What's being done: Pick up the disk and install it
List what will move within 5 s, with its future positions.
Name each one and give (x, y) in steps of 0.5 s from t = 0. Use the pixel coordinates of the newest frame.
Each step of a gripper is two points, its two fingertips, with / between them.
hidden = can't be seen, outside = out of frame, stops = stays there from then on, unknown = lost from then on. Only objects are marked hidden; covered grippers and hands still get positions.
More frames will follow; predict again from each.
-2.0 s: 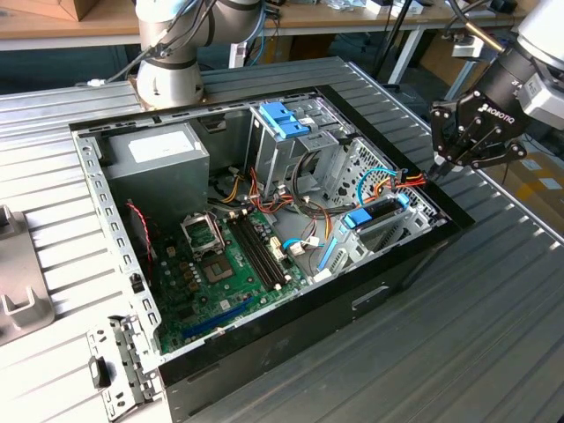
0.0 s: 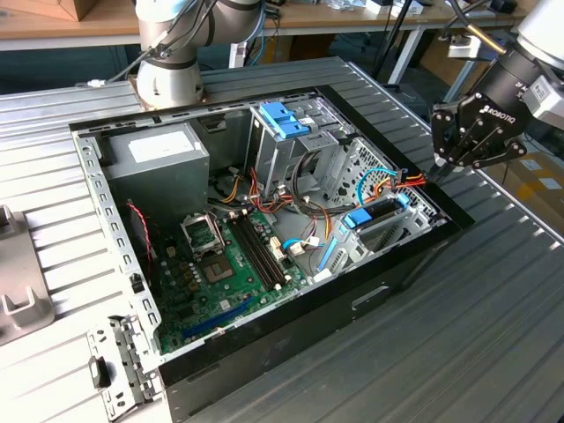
gripper: (437, 175)/(438, 175) (438, 175)/(438, 175) (438, 175)/(438, 175) (438, 176)/(438, 176) (438, 176)/(438, 176) (438, 176)/(438, 176) (439, 177)/(439, 177) (439, 177)/(439, 177) (437, 177)/(441, 178) (431, 176)/(447, 178) (424, 170)/(444, 174)

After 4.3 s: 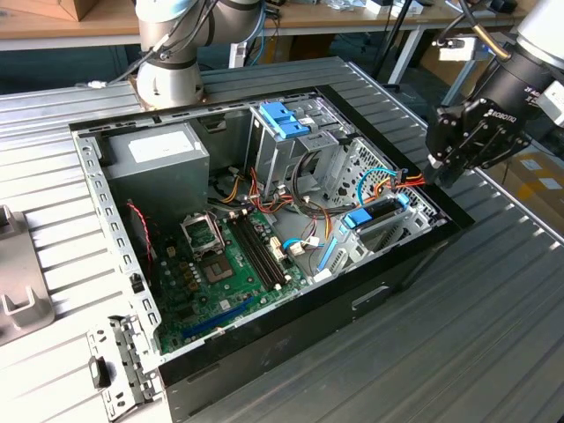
gripper: (432, 176)/(445, 178) (428, 174)/(448, 177) (422, 167)/(441, 171) (422, 167)/(441, 171) (427, 166)/(447, 169) (428, 165)/(448, 168) (426, 168)/(445, 171) (423, 170)/(443, 173) (420, 170)/(440, 173) stops

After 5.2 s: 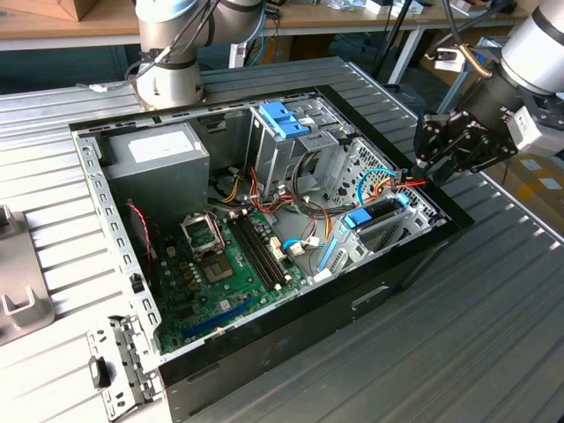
gripper: (419, 172)/(439, 177) (420, 174)/(440, 179) (421, 176)/(441, 180) (422, 176)/(442, 180) (422, 176)/(441, 181) stops

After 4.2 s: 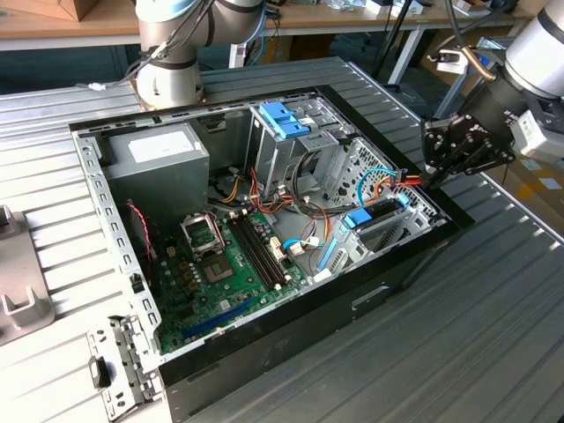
multicolored SATA power cable: (400, 182) (398, 183) (396, 184) (394, 184) stops
gripper: (427, 178)/(432, 179) (427, 178)/(431, 179) (424, 179)/(429, 180) (421, 181)/(425, 182) (417, 182)/(422, 184) (414, 184)/(419, 185) stops

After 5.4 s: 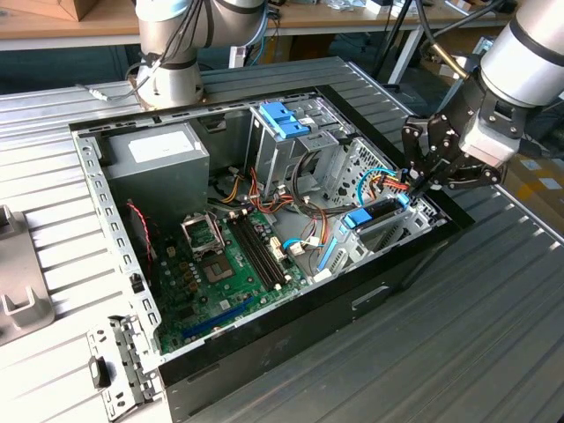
gripper: (416, 186)/(421, 188) (415, 187)/(420, 189) (413, 188)/(418, 191) (412, 189)/(417, 191) (411, 189)/(416, 192) (410, 190)/(415, 193) (410, 191)/(415, 194) (410, 191)/(415, 195) (411, 192)/(415, 196) stops

